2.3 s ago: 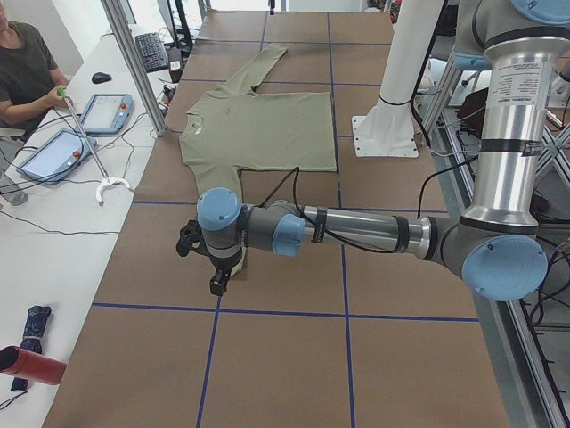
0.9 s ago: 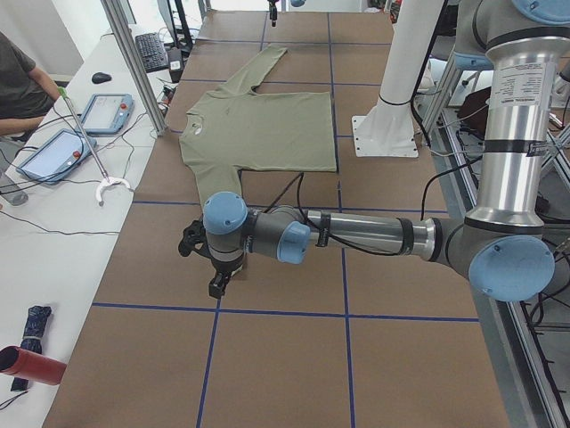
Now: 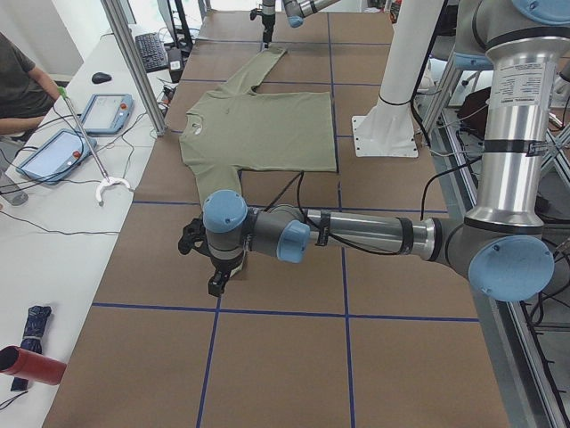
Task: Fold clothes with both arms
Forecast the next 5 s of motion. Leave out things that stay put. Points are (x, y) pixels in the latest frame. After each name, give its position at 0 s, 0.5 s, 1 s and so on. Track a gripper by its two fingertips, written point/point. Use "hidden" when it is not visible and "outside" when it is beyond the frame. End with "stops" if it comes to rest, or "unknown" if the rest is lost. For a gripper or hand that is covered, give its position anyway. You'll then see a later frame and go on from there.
robot's right gripper: (268, 49)/(271, 43) (270, 50)/(273, 44) (272, 49)/(275, 45) (273, 48)/(274, 47) (271, 47)/(271, 46) (261, 50)/(261, 50) (244, 77)/(245, 77) (238, 110)/(239, 110) (236, 132)/(236, 132) (234, 137)/(235, 137) (231, 138)/(237, 136)

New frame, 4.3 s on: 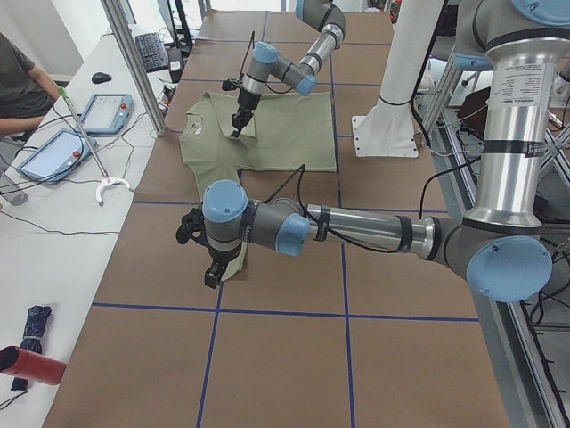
robot's left gripper: (217, 282)/(232, 254) (217, 282)/(233, 254) (216, 280)/(231, 253) (231, 293)/(240, 266) (236, 290)/(242, 265) (225, 282)/(229, 260) (228, 281)/(232, 261) (230, 279)/(233, 266) (231, 271)/(231, 271) (230, 241)/(230, 241) (223, 171)/(223, 171)
robot's right gripper: (235, 137)/(236, 137) (232, 138)/(236, 137) (224, 128)/(237, 126) (227, 99)/(239, 100) (233, 88)/(245, 89) (237, 85)/(249, 86) (238, 85)/(249, 86) (237, 85)/(249, 86) (237, 85)/(249, 86) (237, 80)/(248, 81) (237, 53)/(249, 55)

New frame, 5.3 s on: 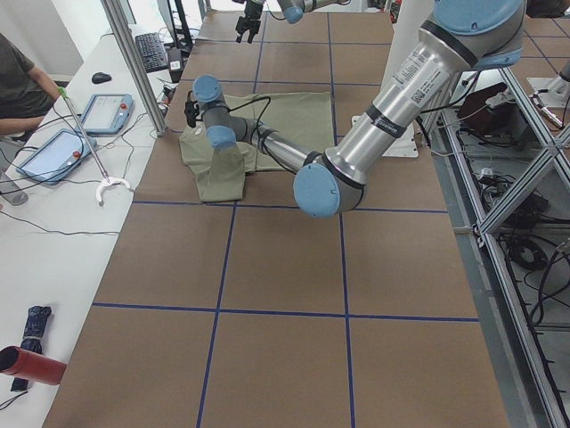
robot's left gripper: (225, 132)/(225, 131) (230, 83)/(230, 83) (242, 84)/(242, 84) (239, 79)/(239, 78) (241, 79)/(238, 69) (252, 98)/(250, 84) (264, 128)/(264, 113) (270, 137)/(269, 121) stops
robot's right gripper: (239, 44)/(249, 45) (245, 33)/(254, 33) (248, 28)/(257, 28) (251, 28)/(259, 27) (252, 28)/(260, 27) (261, 56)/(269, 53) (293, 85)/(302, 79) (310, 93)/(318, 87) (319, 96)/(328, 90) (322, 97)/(330, 91) (324, 98)/(330, 92)

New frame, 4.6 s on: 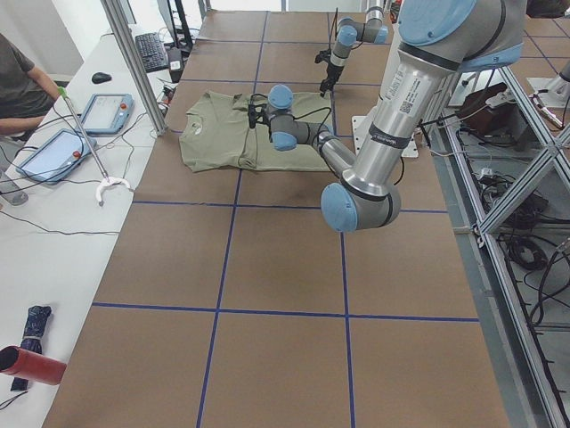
robot's left gripper: (271, 139)/(270, 123) (271, 139)/(271, 123) (272, 139)/(271, 124) (280, 141)/(277, 126) (322, 163)/(317, 149) (339, 172)/(333, 159) (339, 173)/(333, 161) (336, 170)/(331, 160) (332, 163)/(332, 162) (345, 144)/(344, 143) (349, 121)/(349, 120)
robot's right gripper: (322, 97)/(330, 91) (324, 98)/(330, 92) (328, 96)/(328, 96) (328, 92)/(329, 92) (330, 89)/(330, 89) (330, 88)/(330, 88) (330, 88)/(330, 88) (330, 88)/(330, 88) (330, 88)/(330, 88) (339, 84)/(339, 83) (340, 67)/(340, 67)

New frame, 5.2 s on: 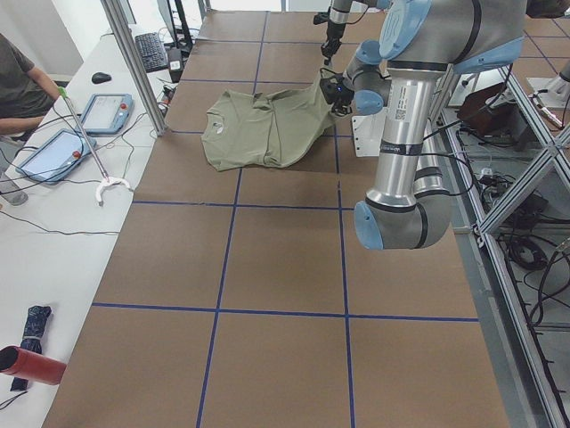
olive green long-sleeve shirt: (266, 125) (259, 126) (252, 127) (246, 128) stops
robot's left gripper: (333, 112)/(333, 111) (276, 121)/(276, 120) (230, 142)/(230, 142) (216, 157)/(216, 157) (214, 162)/(214, 161) (214, 157)/(214, 157) (212, 161)/(212, 154) stops
robot's right gripper: (327, 66)/(327, 66) (284, 70)/(284, 70) (247, 75)/(248, 75) (228, 83)/(228, 83) (224, 86)/(225, 85) (223, 84)/(223, 84) (220, 84)/(223, 82) (233, 84)/(242, 80) (261, 87)/(271, 84) (269, 93)/(278, 89) (272, 94)/(280, 90)

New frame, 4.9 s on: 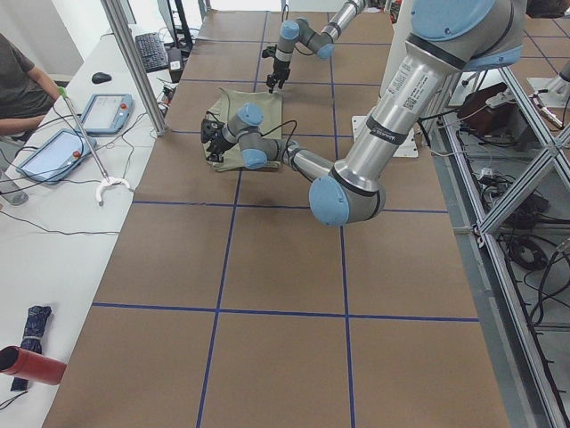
olive green long-sleeve shirt: (245, 129) (249, 127) (253, 125) (275, 116) (295, 111) (307, 111) stops
robot's left gripper: (208, 160)/(208, 152) (208, 159)/(208, 151) (216, 150)/(216, 141) (240, 140)/(239, 130) (252, 134)/(250, 123) (268, 135)/(264, 122) (281, 148)/(277, 136) (293, 153)/(289, 141) (297, 155)/(293, 144) (295, 156)/(291, 146) (291, 151)/(290, 150)
robot's right gripper: (271, 94)/(280, 89) (276, 93)/(277, 92) (292, 85)/(292, 84) (331, 77)/(331, 77) (364, 78)/(365, 77) (365, 86)/(371, 79) (322, 75)/(334, 70) (305, 73)/(317, 69) stops

